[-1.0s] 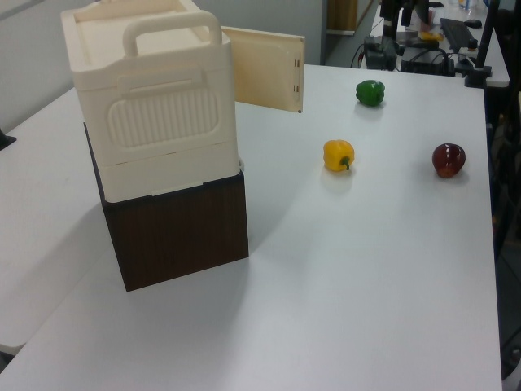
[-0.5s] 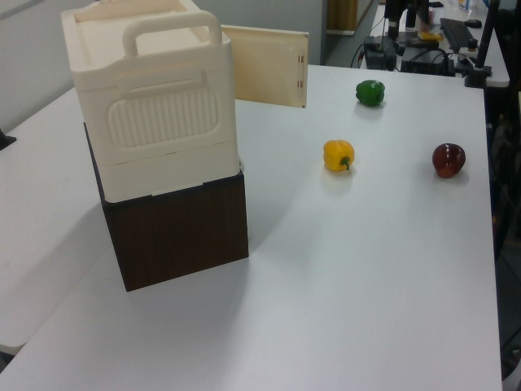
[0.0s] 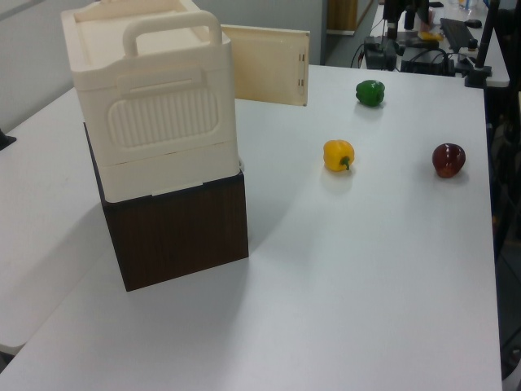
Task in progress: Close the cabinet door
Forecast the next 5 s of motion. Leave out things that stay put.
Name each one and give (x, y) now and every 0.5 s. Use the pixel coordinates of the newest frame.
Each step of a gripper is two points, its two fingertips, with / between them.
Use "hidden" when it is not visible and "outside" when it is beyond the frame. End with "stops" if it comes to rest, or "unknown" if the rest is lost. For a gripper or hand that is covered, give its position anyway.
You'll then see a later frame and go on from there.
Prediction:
cream cabinet door: (256, 64) (257, 63) (257, 63) (258, 62) (258, 62) (255, 65) (242, 74) (233, 77) (224, 80) (218, 81) (218, 81)
gripper: (409, 30)/(394, 40) (407, 33)/(392, 42) (396, 44)/(394, 46) (363, 46)/(363, 46) (322, 37)/(322, 37) (286, 47)/(286, 48) (270, 65)/(270, 65) (253, 80)/(253, 80) (238, 88)/(239, 88) (221, 88)/(221, 89) (228, 101)/(228, 101)

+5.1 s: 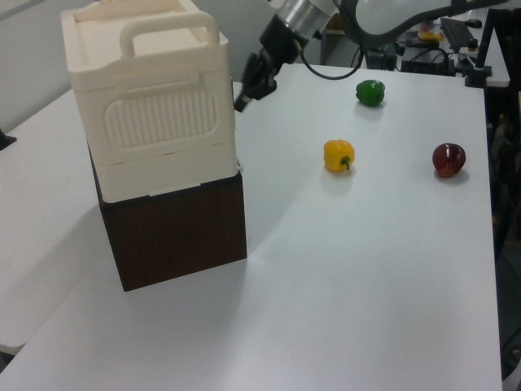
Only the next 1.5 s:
gripper: (234, 108)/(234, 108) (318, 96)/(318, 96) (343, 74)/(339, 77) (358, 60)/(347, 71)

